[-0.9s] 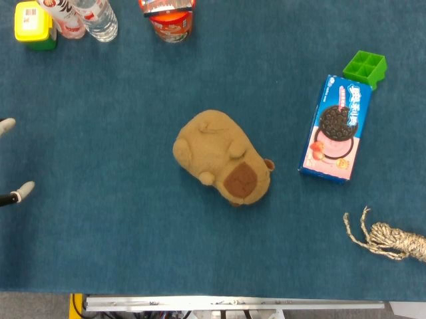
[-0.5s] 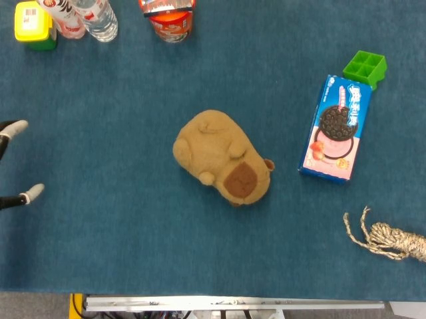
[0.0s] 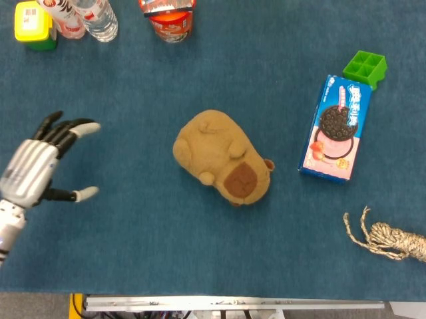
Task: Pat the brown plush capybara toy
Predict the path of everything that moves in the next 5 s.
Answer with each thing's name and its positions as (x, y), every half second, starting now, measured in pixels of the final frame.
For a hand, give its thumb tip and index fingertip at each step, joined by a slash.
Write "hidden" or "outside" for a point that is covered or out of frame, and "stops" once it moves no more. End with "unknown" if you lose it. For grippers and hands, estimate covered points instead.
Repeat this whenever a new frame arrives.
brown plush capybara: (222, 157) (222, 157) (223, 157) (226, 156) (225, 156) (226, 155) (227, 152) (225, 150) (225, 154) (228, 153) (229, 150)
five-fingered robot hand: (97, 189)/(99, 126) (150, 194)/(167, 135) (182, 200)/(210, 140) (201, 201)/(230, 141) (205, 202)/(234, 139) (213, 204)/(243, 142) (216, 203)/(249, 144) (209, 199)/(241, 140) (217, 198)/(247, 137) (228, 201)/(258, 142) (233, 194)/(260, 135)

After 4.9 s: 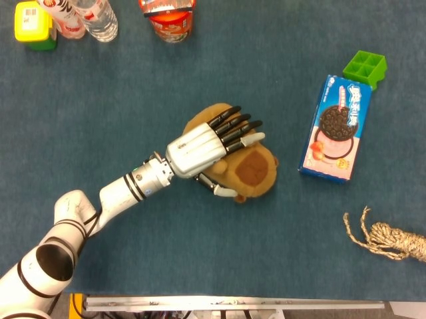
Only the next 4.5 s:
brown plush capybara: (230, 150) (223, 150) (227, 146) (220, 148) (224, 156) stops
five-fingered robot hand: (236, 193)/(264, 135) (219, 195)/(248, 136) (230, 187)/(255, 128) (213, 193)/(239, 132) (213, 188)/(238, 125) (216, 185)/(240, 122) (173, 164)/(186, 97) (120, 153)/(120, 82) (65, 162)/(50, 89) (45, 171)/(22, 98)

